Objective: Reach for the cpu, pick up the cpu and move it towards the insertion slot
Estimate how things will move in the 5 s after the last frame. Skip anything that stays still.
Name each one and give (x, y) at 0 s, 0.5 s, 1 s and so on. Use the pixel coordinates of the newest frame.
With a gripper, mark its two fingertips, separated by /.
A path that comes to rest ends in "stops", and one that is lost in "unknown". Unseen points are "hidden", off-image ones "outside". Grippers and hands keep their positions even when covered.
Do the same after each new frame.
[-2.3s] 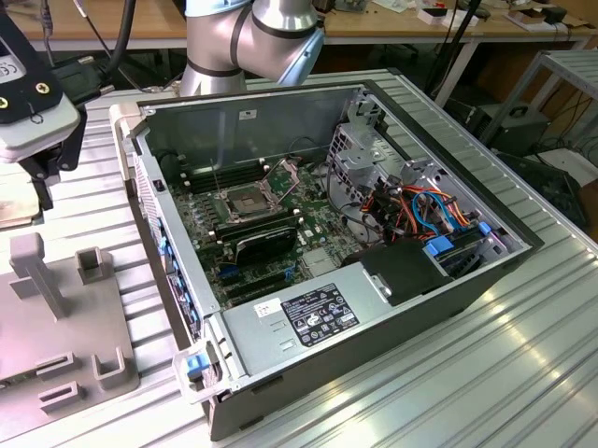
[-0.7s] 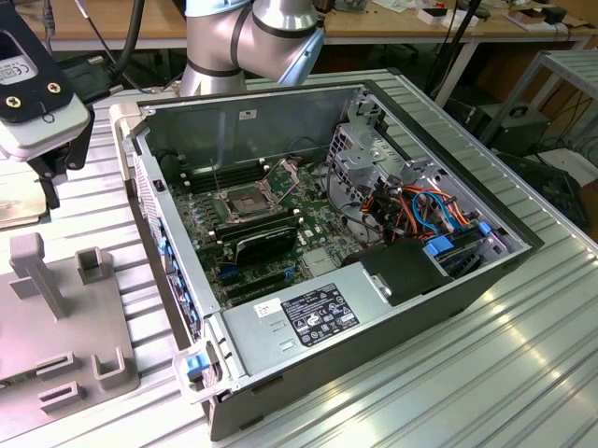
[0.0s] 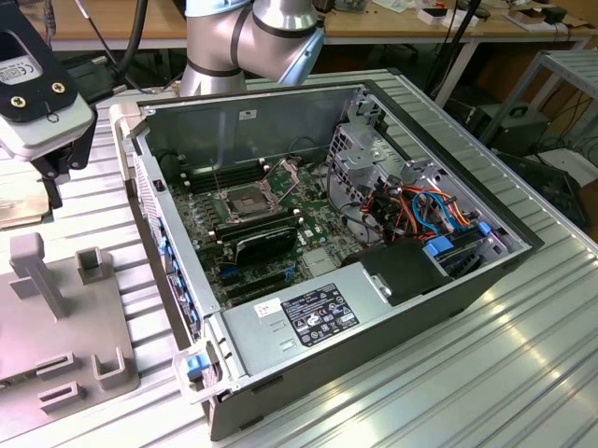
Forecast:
square silver CPU: (18, 203) (19, 203) (21, 202) (23, 202) (24, 202) (27, 202) (32, 202) (36, 201) (40, 200) (44, 200) (46, 199)
gripper: (53, 202)/outside (54, 201)/outside (55, 201)/outside (57, 201)/outside (58, 201)/outside (61, 200)/outside (65, 200)/(3, 210) (68, 199)/(7, 209) (73, 198)/(11, 208) (76, 198)/(16, 208) (79, 197)/(19, 207)

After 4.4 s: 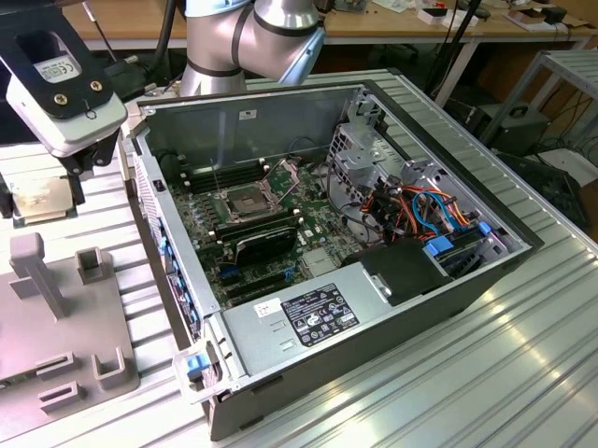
square silver CPU: (43, 200) (46, 199) (49, 198) (53, 198) (56, 197) (58, 196) (61, 196) (64, 195) (67, 195) (70, 194) (76, 193)
gripper: (76, 198)/(15, 208) (79, 197)/(19, 207) (81, 197)/(21, 206) (85, 196)/(26, 206) (88, 195)/(29, 205) (90, 195)/(31, 205) (93, 195)/(34, 204) (95, 194)/(37, 204) (98, 194)/(40, 203) (101, 193)/(43, 202) (106, 192)/(49, 201)

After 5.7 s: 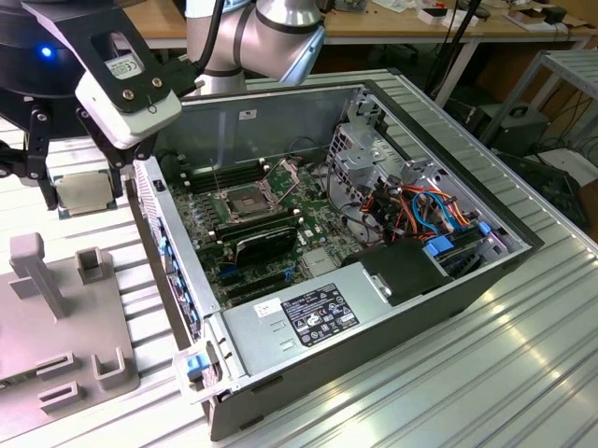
square silver CPU: (84, 192) (89, 192) (95, 192) (107, 190) (128, 187) (138, 186) (145, 184) (152, 183) (160, 182) (166, 180) (173, 179)
gripper: (114, 191)/(58, 200) (117, 191)/(62, 199) (123, 191)/(69, 200) (127, 190)/(74, 200) (145, 187)/(94, 196) (161, 184)/(112, 193) (168, 183)/(119, 192) (175, 182)/(127, 190) (182, 180)/(135, 189) (188, 179)/(142, 188) (195, 178)/(149, 186)

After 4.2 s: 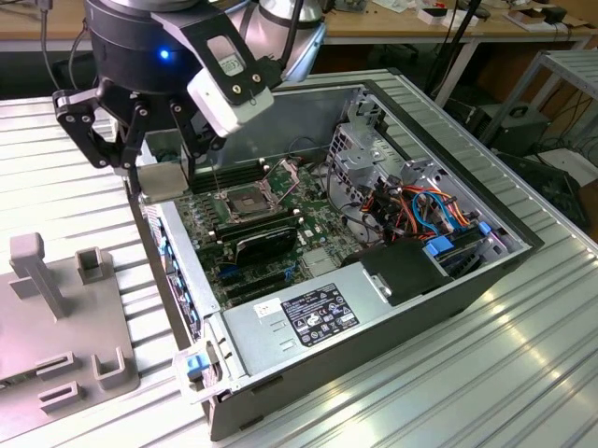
square silver CPU: (163, 181) (169, 180) (176, 178) (182, 177) (189, 174) (195, 169) (202, 164) (207, 156) (216, 145) (221, 139) (226, 130)
gripper: (185, 180)/(138, 189) (191, 179)/(146, 187) (197, 177)/(152, 186) (203, 176)/(158, 185) (210, 175)/(166, 183) (217, 171)/(175, 178) (221, 165)/(180, 173) (225, 156)/(185, 162) (230, 147)/(192, 153) (236, 138)/(199, 144) (240, 132)/(205, 136)

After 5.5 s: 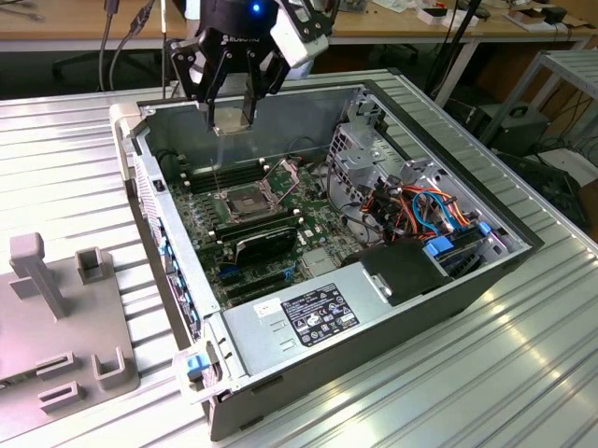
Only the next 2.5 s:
square silver CPU: (231, 120) (242, 122) (254, 124) stops
gripper: (244, 122)/(209, 127) (255, 122)/(222, 125) (266, 124)/(234, 127) (271, 125)/(241, 128) (268, 121)/(238, 124) (266, 119)/(237, 122)

